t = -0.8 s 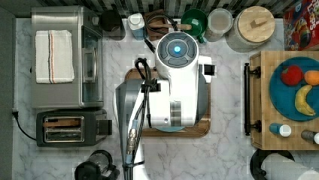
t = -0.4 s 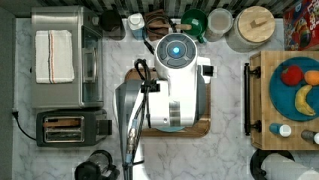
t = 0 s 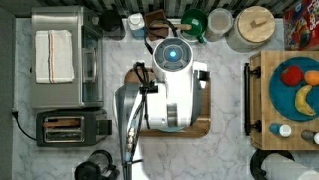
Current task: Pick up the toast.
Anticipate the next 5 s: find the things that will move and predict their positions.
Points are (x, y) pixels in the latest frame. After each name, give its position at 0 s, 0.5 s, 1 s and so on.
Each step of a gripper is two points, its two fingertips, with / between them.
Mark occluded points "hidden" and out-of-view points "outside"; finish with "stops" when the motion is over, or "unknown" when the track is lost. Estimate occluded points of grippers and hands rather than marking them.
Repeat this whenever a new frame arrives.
gripper: (172, 86)/(169, 82) (157, 96)/(155, 92) (124, 100)/(122, 94) (94, 122)/(91, 105) (66, 137)/(61, 111) (57, 138)/(54, 112) (62, 133)/(63, 108) (62, 130)/(64, 118) (62, 127)/(64, 119) (57, 131)/(59, 122) (50, 136)/(51, 127)

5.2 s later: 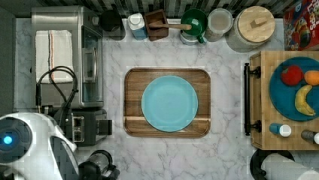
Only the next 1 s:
gripper: (54, 133)/(54, 124) (94, 117)/(93, 107) (156, 106)/(157, 97)

